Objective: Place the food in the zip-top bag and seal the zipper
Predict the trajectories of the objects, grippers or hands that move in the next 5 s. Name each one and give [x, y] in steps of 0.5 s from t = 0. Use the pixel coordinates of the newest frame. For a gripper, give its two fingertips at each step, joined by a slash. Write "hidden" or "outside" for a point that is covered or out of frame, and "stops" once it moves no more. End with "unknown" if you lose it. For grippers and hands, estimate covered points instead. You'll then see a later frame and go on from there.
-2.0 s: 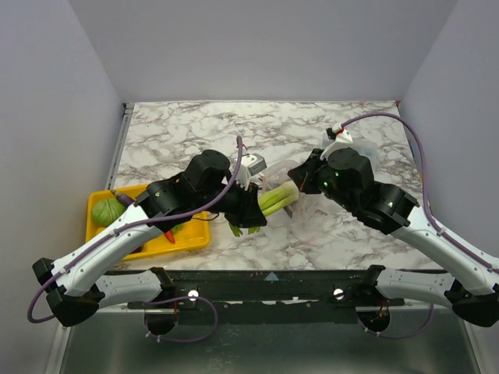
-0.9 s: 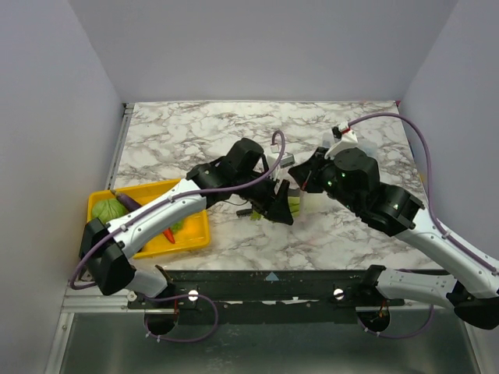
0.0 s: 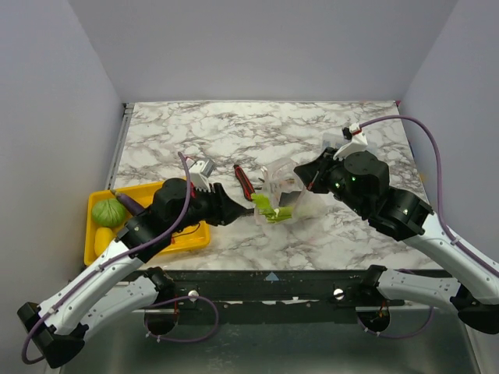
clear zip-top bag: [295, 194] [295, 194] [293, 195] [293, 192] [297, 200] [311, 204] [311, 203] [307, 201] [302, 200] stops
green celery stalk: [289, 209] [290, 209] [286, 209] [288, 215] [286, 221] [305, 224] [307, 223] [303, 222] [296, 221] stops
robot's left gripper: [238, 207]/[246, 209] [252, 196]/[260, 198] [262, 177]/[267, 178] [276, 173]/[276, 173] [279, 180]/[280, 180] [270, 200]/[278, 199] [265, 212]/[271, 213] [270, 211]/[274, 212] [282, 208]/[282, 209] [285, 206]/[285, 206] [285, 205]/[285, 205]
robot's right gripper: [296, 168]/[296, 168] [296, 168]/[296, 168] [294, 169]/[294, 169] [317, 158]/[317, 158] [324, 165]/[324, 165] [332, 170]/[332, 170] [326, 168]/[326, 168] [322, 169]/[322, 169] [315, 171]/[319, 170] [297, 168]/[312, 157] [280, 213]/[288, 201]

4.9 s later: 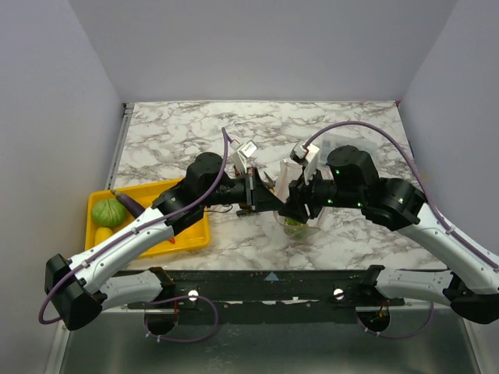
clear zip-top bag: [302, 199] [301, 199] [301, 199] [301, 199] [300, 197] [297, 195] [296, 194] [298, 193] [323, 190] [318, 190] [307, 184]
green celery stalk: [296, 223] [296, 223] [297, 223] [298, 218] [300, 201] [294, 201] [293, 208] [295, 209] [320, 206] [317, 209] [303, 197]
robot's left gripper: [285, 205]/[285, 205] [285, 204]/[285, 204] [284, 205]/[286, 204] [277, 209]/[279, 209] [279, 211]/[279, 211] [280, 206]/[281, 206] [280, 204]/[281, 204] [280, 204]/[281, 204] [310, 183]/[310, 183] [298, 191]/[298, 190] [287, 183]/[287, 183]
robot's right gripper: [279, 210]/[286, 200] [286, 214]/[291, 205] [285, 212]/[285, 212] [288, 203]/[288, 203] [300, 175]/[300, 175] [280, 178]/[291, 173] [307, 168]/[325, 163] [316, 183]/[325, 182] [361, 156]/[361, 156] [336, 157]/[336, 157] [329, 144]/[329, 144]

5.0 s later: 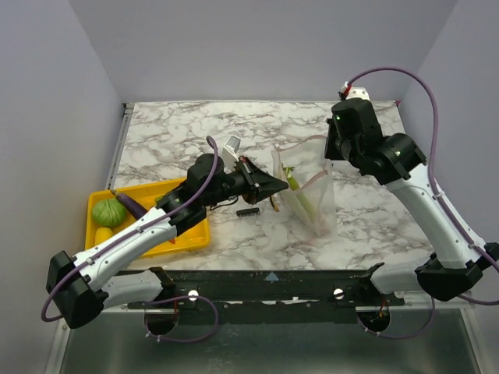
clear zip-top bag: [307, 184] [315, 168] [322, 181] [323, 180] [321, 178] [320, 178] [319, 178] [316, 180] [314, 181] stops
green celery stalk: [302, 197] [306, 176] [317, 190] [316, 189] [315, 187] [313, 187] [312, 187] [309, 190] stops
purple eggplant: [136, 210] [136, 210] [136, 210] [136, 210] [136, 210] [136, 210] [136, 210] [136, 210] [137, 211] [142, 202] [149, 188]
robot's left gripper: [287, 183]/[287, 183] [292, 171]/[292, 171] [292, 183]/[296, 175] [231, 180]/[247, 180] [171, 192]/[194, 182] [167, 200]/[186, 184] [142, 221]/[157, 201] [118, 217]/[131, 192] [126, 212]/[139, 190] [135, 213]/[144, 197] [128, 204]/[133, 193]
robot's right gripper: [329, 144]/[329, 144] [341, 138]/[341, 138] [338, 150]/[338, 150] [339, 150]/[339, 150] [341, 148]/[341, 148] [341, 149]/[341, 149] [340, 150]/[340, 150] [328, 153]/[328, 153] stops

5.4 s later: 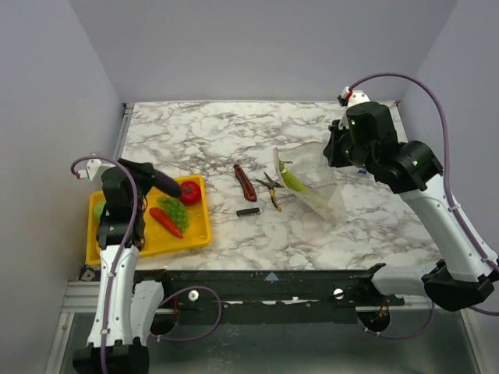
purple eggplant: [154, 177] [216, 161] [273, 155] [284, 174] [296, 193] [298, 196] [299, 197] stops
robot's left gripper: [143, 173]/[149, 164] [220, 140]/[227, 143] [269, 140]/[278, 145] [284, 154]/[300, 157] [272, 171]/[293, 176] [199, 174]/[228, 175] [168, 215]/[192, 200] [154, 230]/[167, 210] [160, 231]/[166, 218] [161, 231]/[165, 220] [157, 224]/[160, 218]

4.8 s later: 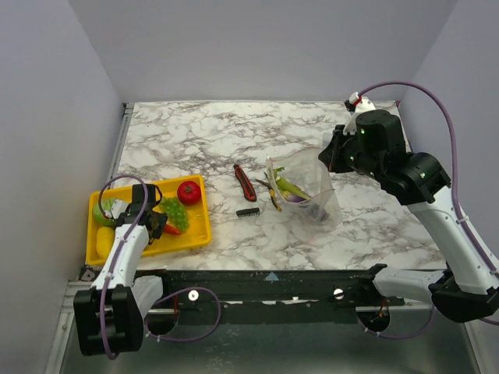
orange-red carrot: [162, 225] [170, 196] [233, 164] [275, 158] [296, 169] [305, 192] stops
robot's left gripper: [160, 228]/[162, 223] [172, 200]/[175, 195] [235, 173]/[238, 171] [279, 157]/[285, 157] [283, 166]/[306, 165] [272, 168]/[296, 169] [216, 169]/[240, 171] [161, 194]/[187, 183] [134, 231]/[149, 207] [121, 238]/[131, 210] [117, 250]/[126, 222]

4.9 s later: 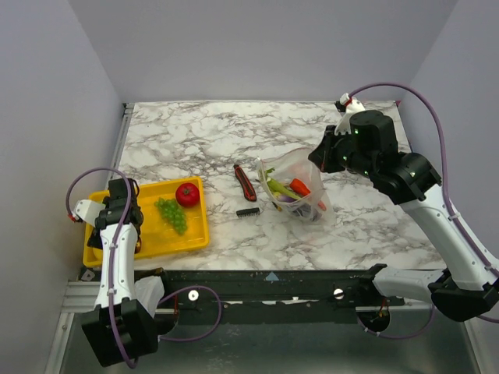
dark red apple: [129, 244] [131, 243] [154, 223] [188, 192] [236, 175] [274, 189] [296, 194] [306, 192] stops
robot's left gripper: [116, 247]/[125, 219] [122, 256]/[129, 230] [124, 244]/[131, 223] [170, 199]/[185, 184] [232, 169]/[242, 177] [273, 176]/[279, 196] [283, 151]/[304, 170] [230, 165]/[258, 180] [154, 194]/[184, 188] [120, 217]/[137, 192] [103, 221]/[111, 194]

